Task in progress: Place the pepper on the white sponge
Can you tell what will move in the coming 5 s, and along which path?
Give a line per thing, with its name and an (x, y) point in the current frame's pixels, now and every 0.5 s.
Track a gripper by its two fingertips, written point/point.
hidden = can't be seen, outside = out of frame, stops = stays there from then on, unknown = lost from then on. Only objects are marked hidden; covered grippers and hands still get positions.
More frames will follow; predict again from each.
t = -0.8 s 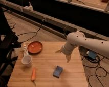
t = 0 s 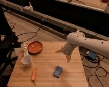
orange pepper with green stem: (34, 75) (34, 75) (34, 75) (34, 75) (34, 75) (34, 75) (34, 75) (34, 75) (34, 75) (34, 75) (36, 74)
robot's right gripper: (67, 62)/(56, 54) (67, 62)/(56, 54) (67, 62)/(56, 53) (61, 60)/(49, 56) (50, 65)/(36, 64) (50, 66)/(37, 64) (47, 69)/(34, 69) (41, 73)/(27, 73) (38, 78)/(26, 78) (34, 79)/(29, 79) (35, 76)/(34, 76)

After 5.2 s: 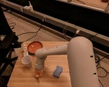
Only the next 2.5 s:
orange pepper with green stem: (38, 73) (47, 69) (55, 67) (58, 69) (58, 70) (58, 71)
robot's right gripper: (38, 76)/(37, 76) (47, 72)/(46, 72) (55, 70)/(55, 69) (59, 74)/(54, 71) (62, 76)/(52, 70) (62, 76)/(52, 70)

